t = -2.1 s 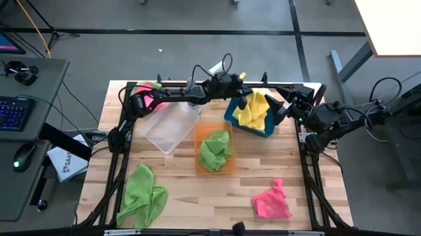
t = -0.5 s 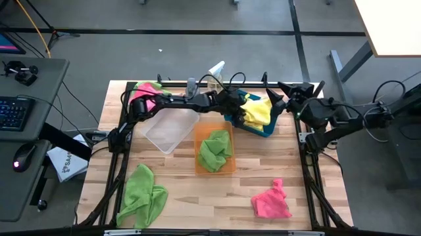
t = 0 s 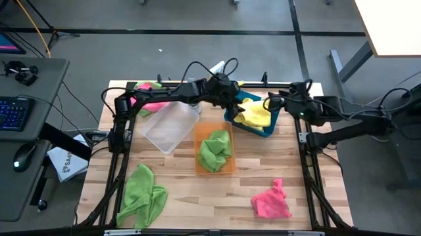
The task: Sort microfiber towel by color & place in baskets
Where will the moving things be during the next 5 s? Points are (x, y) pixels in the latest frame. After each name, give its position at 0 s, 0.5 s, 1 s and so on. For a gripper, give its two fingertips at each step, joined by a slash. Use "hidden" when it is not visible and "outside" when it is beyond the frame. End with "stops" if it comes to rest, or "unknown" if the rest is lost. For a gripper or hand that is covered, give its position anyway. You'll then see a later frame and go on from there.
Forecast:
green towel: (143, 197) (143, 197) (143, 197) (143, 197) (143, 197) (143, 197) (143, 197) (143, 197) (165, 186) (204, 143) (217, 126)
robot's left gripper: (241, 104)/(244, 111) (231, 91)/(232, 98) (201, 88)/(203, 94) (181, 84)/(182, 91) (183, 97)/(183, 103) (169, 165)/(168, 172) (145, 197)/(145, 206) (147, 195)/(147, 204) (161, 189)/(161, 189) (201, 124)/(201, 124) (208, 123)/(208, 123)
robot's right gripper: (269, 93)/(278, 92) (254, 112)/(254, 112) (251, 115)/(251, 115) (249, 107)/(249, 107) (250, 101)/(251, 101) (237, 116)/(240, 113) (237, 113)/(241, 110) (238, 113)/(241, 109) (237, 114)/(241, 111) (243, 108)/(245, 104) (249, 101)/(252, 98)

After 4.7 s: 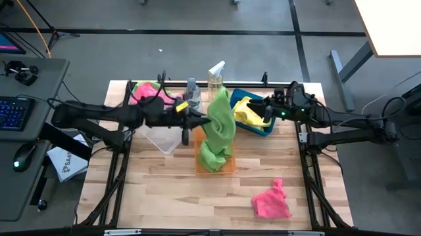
green towel: (220, 119) (217, 132) (221, 146) (218, 150) stops
pink towel: (153, 98) (153, 98) (153, 98) (153, 98) (153, 98) (153, 98) (153, 98) (153, 98) (154, 96) (166, 71) (177, 107)
robot's left gripper: (211, 118)/(211, 118) (211, 130)/(211, 130) (215, 145)/(215, 145) (214, 151)/(214, 151) (214, 147)/(215, 154) (187, 124)/(190, 133) (149, 101)/(157, 105) (155, 100)/(163, 102) (157, 99)/(158, 99) (155, 70)/(155, 70) (168, 85)/(168, 85)
robot's right gripper: (246, 104)/(249, 101) (249, 100)/(252, 97) (249, 100)/(252, 97) (249, 101)/(252, 98) (249, 101)/(252, 98) (249, 101)/(253, 98) (249, 101)/(253, 98) (249, 101)/(253, 99) (249, 102)/(253, 100) (249, 102)/(253, 100) (251, 96)/(254, 93)

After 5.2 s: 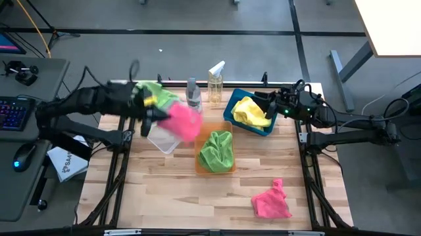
pink towel: (181, 121) (177, 127) (173, 133) (167, 127) (171, 126) (171, 123) stops
pink towel: (272, 202) (272, 202) (272, 202) (272, 202) (272, 202) (272, 202) (272, 202) (270, 203) (258, 187) (209, 148) (167, 123)
robot's left gripper: (170, 114)/(170, 114) (161, 113)/(161, 113) (165, 124)/(165, 124) (168, 120)/(168, 120) (170, 120)/(174, 123) (172, 96)/(177, 99) (172, 91)/(178, 95) (172, 87)/(178, 91) (170, 86)/(174, 92) (160, 77)/(162, 83) (155, 71)/(156, 78)
robot's right gripper: (251, 97)/(254, 93) (251, 98)/(254, 94) (251, 98)/(254, 94) (251, 98)/(254, 94) (249, 109)/(249, 105) (247, 146)/(245, 144) (274, 207)/(282, 203) (270, 199)/(278, 195) (266, 190)/(266, 190) (213, 127)/(213, 127) (170, 120)/(171, 120)

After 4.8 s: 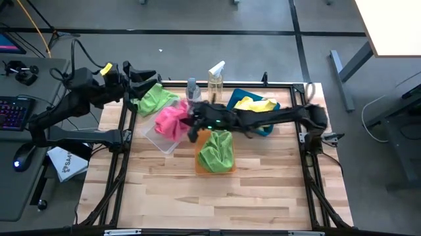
pink towel: (174, 122) (158, 125) (161, 128) (163, 128) (165, 128) stops
green towel: (151, 98) (151, 98) (151, 98) (151, 98) (151, 98) (151, 98) (151, 98) (153, 98) (156, 97) (159, 96) (159, 67)
robot's left gripper: (156, 72)/(157, 79) (155, 71)/(156, 78) (154, 70)/(156, 78) (152, 66)/(156, 72) (157, 71)/(162, 76) (158, 81)/(164, 85) (139, 96)/(146, 97) (140, 103)/(147, 100) (144, 107)/(149, 105) (147, 95)/(147, 95) (144, 66)/(144, 66)
robot's right gripper: (182, 120)/(182, 120) (160, 123)/(163, 119) (169, 131)/(173, 117) (172, 117)/(179, 105) (199, 136)/(200, 122) (233, 137)/(238, 124) (252, 134)/(260, 130) (251, 131)/(260, 127) (250, 129)/(258, 125) (248, 128)/(257, 124) (245, 120)/(254, 117)

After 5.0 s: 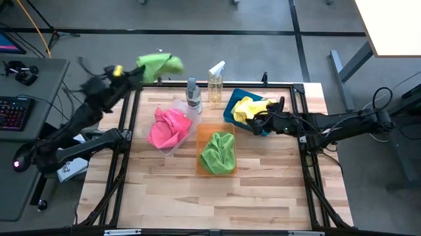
green towel: (159, 67) (161, 81) (187, 110) (214, 139) (221, 149) (216, 149) stops
robot's left gripper: (144, 66)/(144, 66) (153, 68)/(153, 68) (220, 125)/(220, 125) (227, 137)/(227, 137) (211, 139)/(211, 139) (194, 140)/(194, 140) (215, 139)/(215, 139) (215, 149)/(215, 149) (214, 144)/(215, 148) (207, 126)/(209, 133) (189, 116)/(189, 117)
robot's right gripper: (245, 120)/(254, 117) (244, 112)/(252, 110) (245, 112)/(252, 108) (257, 110)/(265, 105) (258, 109)/(266, 104) (255, 111)/(264, 106) (254, 111)/(262, 106) (245, 117)/(252, 112) (244, 117)/(251, 111) (246, 115)/(253, 109) (249, 114)/(253, 110)

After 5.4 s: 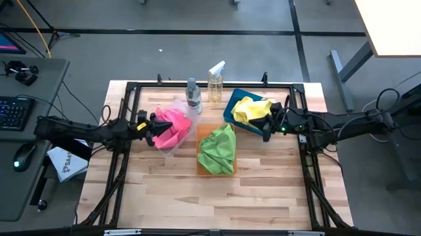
robot's left gripper: (173, 124)/(173, 124) (171, 128)/(171, 128) (171, 128)/(171, 128) (171, 128)/(171, 128) (171, 128)/(171, 128) (170, 127)/(170, 127) (169, 134)/(169, 134) (165, 129)/(165, 129) (165, 130)/(165, 130) (165, 136)/(165, 136) (166, 136)/(166, 136)
robot's right gripper: (249, 121)/(249, 121) (258, 133)/(258, 133) (262, 132)/(262, 132) (260, 139)/(260, 139) (258, 143)/(258, 143) (259, 142)/(259, 142) (266, 134)/(266, 134) stops

